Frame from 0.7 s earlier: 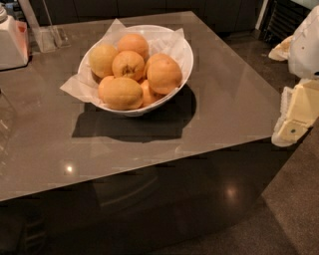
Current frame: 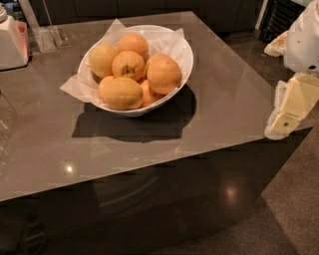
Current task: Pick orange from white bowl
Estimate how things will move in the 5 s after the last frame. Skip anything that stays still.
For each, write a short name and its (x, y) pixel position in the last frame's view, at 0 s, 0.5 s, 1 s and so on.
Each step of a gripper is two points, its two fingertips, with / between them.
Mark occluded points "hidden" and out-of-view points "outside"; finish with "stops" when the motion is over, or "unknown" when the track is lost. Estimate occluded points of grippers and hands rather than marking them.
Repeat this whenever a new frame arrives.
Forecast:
white robot gripper: (271, 135)/(266, 51) (257, 125)/(255, 46) (243, 115)/(245, 40) (219, 98)/(227, 33) (209, 93)/(218, 32) (202, 94)/(212, 34) (184, 93)/(194, 36) (166, 92)/(175, 39) (159, 89)/(167, 46) (159, 87)/(165, 54) (160, 90)/(166, 58)

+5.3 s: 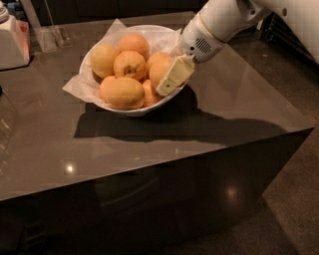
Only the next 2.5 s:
round orange: (166, 75) (167, 73) (167, 72) (168, 67) (180, 64) (193, 63)
white robot gripper: (160, 93)/(166, 61) (162, 89)/(167, 61) (162, 88)/(166, 61) (164, 84)/(168, 56) (176, 85)/(179, 50) (188, 87)/(190, 45)

